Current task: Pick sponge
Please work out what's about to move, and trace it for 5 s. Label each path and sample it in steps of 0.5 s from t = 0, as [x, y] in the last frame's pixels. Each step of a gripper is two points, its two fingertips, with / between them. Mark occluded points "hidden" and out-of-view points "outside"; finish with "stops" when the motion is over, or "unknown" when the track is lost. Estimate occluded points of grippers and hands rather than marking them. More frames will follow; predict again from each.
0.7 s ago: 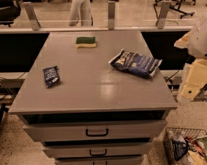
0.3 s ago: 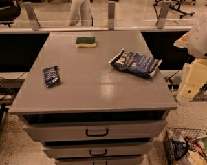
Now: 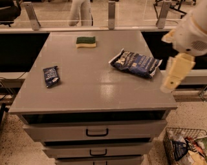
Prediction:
green and yellow sponge: [86, 42] [86, 42] [86, 42] [86, 42] [86, 42] [86, 42] [86, 42] [86, 42] [87, 40] [86, 38] [82, 31]
robot gripper: [166, 91]/[162, 39] [131, 72]/[135, 30] [116, 63]/[123, 24] [108, 59]/[117, 23] [96, 55]/[109, 25] [88, 52]/[103, 27] [87, 50]/[101, 29] [87, 49]/[99, 31] [89, 45]/[97, 34] [91, 39]/[93, 34] [87, 32]/[90, 25]

